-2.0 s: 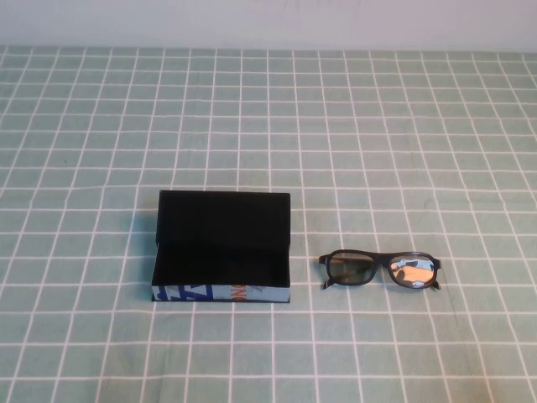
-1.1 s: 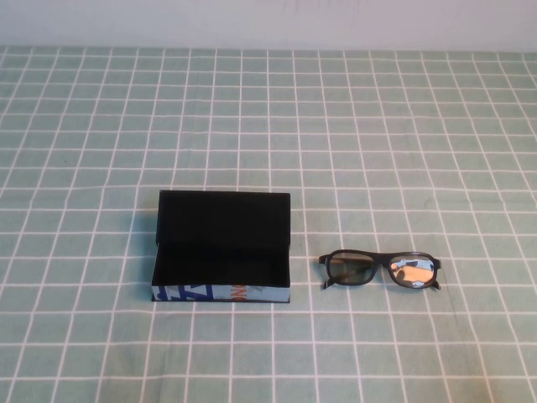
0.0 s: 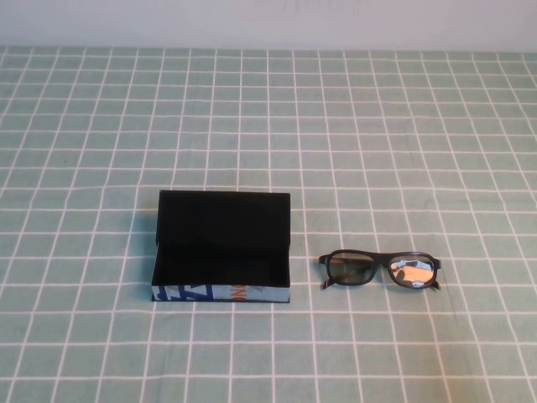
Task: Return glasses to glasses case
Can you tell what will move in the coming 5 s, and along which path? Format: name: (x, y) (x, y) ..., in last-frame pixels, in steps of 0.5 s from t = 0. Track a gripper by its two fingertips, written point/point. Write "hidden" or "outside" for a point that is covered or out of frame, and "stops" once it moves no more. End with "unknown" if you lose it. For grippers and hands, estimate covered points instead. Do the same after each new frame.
black-framed glasses: (380, 269) (380, 269) (380, 269) (380, 269) (380, 269) (380, 269) (380, 269) (357, 242) (295, 218) (225, 258) (226, 266)
robot's right gripper: outside outside outside outside outside (421, 231)/(421, 231) (383, 259)/(394, 235) (376, 256)/(377, 254) (259, 199)/(260, 198) (218, 252)/(218, 251) (220, 258)/(221, 245)

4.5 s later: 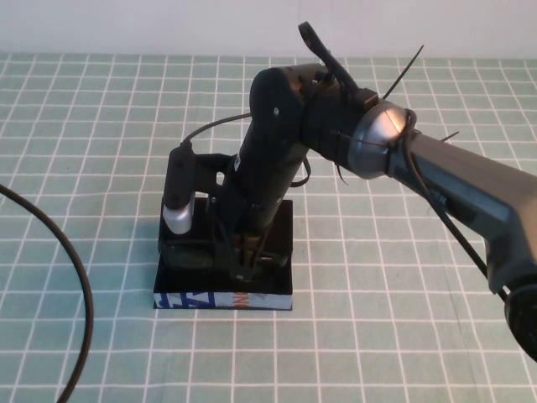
black-framed glasses: (225, 258) (226, 266) (227, 275) (227, 277) (227, 275) (226, 273) (226, 269) (226, 268) hidden hidden hidden
black and blue glasses case: (225, 255) (225, 255) (225, 255) (225, 254) (225, 252) (225, 250) (225, 246) (223, 249) (221, 270) stops
robot's left gripper: outside outside (75, 287)/(75, 287) (169, 300)/(169, 300) (185, 299)/(185, 299) (182, 303)/(182, 303) (181, 302)/(181, 302) (181, 301)/(181, 301) (187, 307)/(187, 307) (115, 378)/(115, 378) outside
robot's right gripper: (218, 252)/(218, 251) (220, 258)/(221, 245) (219, 166)/(220, 166) (266, 130)/(266, 130) (258, 161)/(258, 161) (240, 188)/(240, 188) (227, 179)/(227, 179) (212, 191)/(212, 191) (204, 249)/(204, 249) (234, 202)/(234, 202) outside

